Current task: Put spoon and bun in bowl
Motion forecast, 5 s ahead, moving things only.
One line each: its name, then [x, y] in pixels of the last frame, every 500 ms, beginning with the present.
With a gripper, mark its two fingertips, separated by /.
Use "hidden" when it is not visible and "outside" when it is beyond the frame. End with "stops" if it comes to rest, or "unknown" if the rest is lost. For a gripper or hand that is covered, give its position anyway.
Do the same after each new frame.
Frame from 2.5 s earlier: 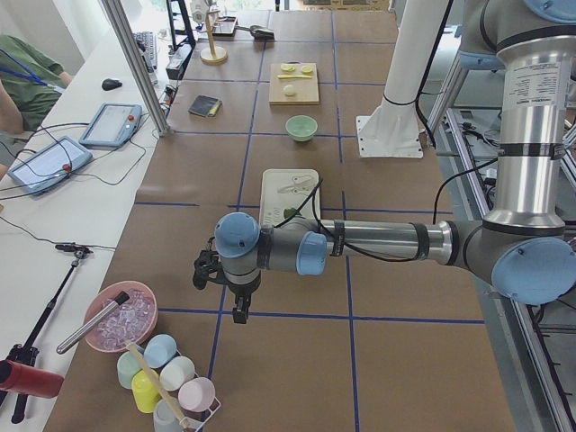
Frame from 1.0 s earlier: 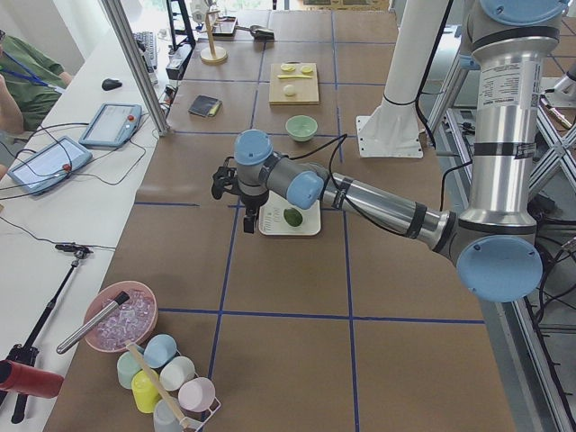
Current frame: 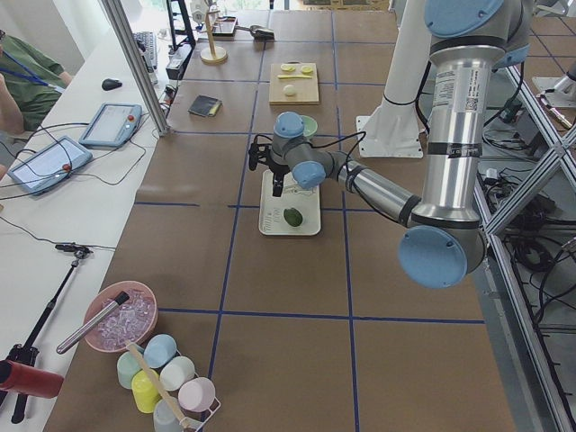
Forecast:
white spoon: [294, 188] [294, 188] [294, 188] [294, 188] [294, 188] [294, 187] [290, 176] [286, 165] [286, 152] [289, 140] [291, 127]
robot's left gripper: [275, 195]/[276, 174] [282, 191]/[282, 171] [283, 192]/[282, 174] [288, 194]/[287, 179] [288, 194]/[287, 182] [288, 190]/[287, 186] [287, 187]/[286, 184] [277, 175]/[276, 171] [272, 145]/[271, 141] [272, 131]/[271, 127] [283, 128]/[282, 125]
robot's right gripper: [273, 7]/[273, 1] [271, 6]/[272, 0] [272, 7]/[272, 1] [272, 7]/[272, 1] [272, 7]/[273, 1] [272, 7]/[273, 1] [271, 7]/[272, 1] [269, 17]/[270, 12] [267, 40]/[271, 35] [272, 58]/[276, 53] [279, 73]/[282, 67]

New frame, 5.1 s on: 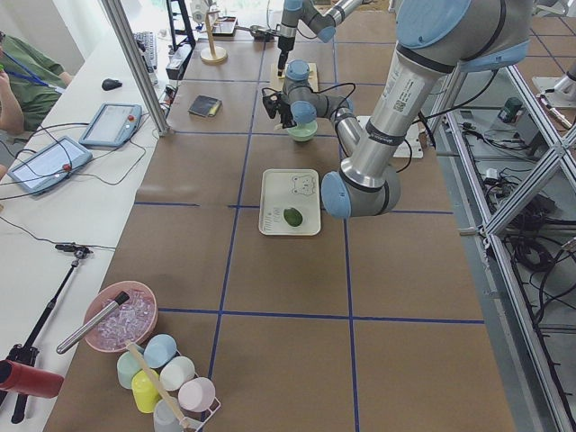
robot's left gripper: [285, 128]/[283, 124] [290, 126]/[288, 123] [291, 126]/[288, 119] [290, 128]/[282, 110] [287, 127]/[279, 109] [279, 129]/[272, 110] [264, 146]/[260, 127] [249, 174]/[249, 154] [243, 194]/[246, 172] [234, 214]/[240, 191] [225, 267]/[235, 242]
robot's right gripper: [280, 75]/[283, 68] [284, 82]/[287, 74] [287, 87]/[289, 79] [289, 90]/[291, 82] [289, 90]/[290, 86] [287, 84]/[287, 83] [281, 85]/[281, 84] [288, 106]/[289, 105] [294, 120]/[295, 117] [295, 119]/[298, 110] [293, 103]/[297, 93]

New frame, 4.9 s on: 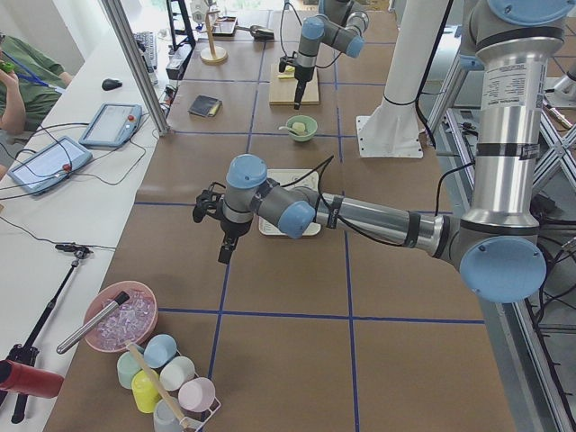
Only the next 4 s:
robot's left gripper: [225, 259]/[235, 234] [235, 292]/[247, 264] [236, 302]/[246, 272] [241, 305]/[250, 273] [242, 305]/[251, 274] [243, 306]/[252, 275] stops
robot's right gripper: [295, 108]/[298, 98] [280, 71]/[282, 61] [272, 37]/[272, 28] [273, 10]/[272, 2] outside outside outside outside [286, 3]/outside

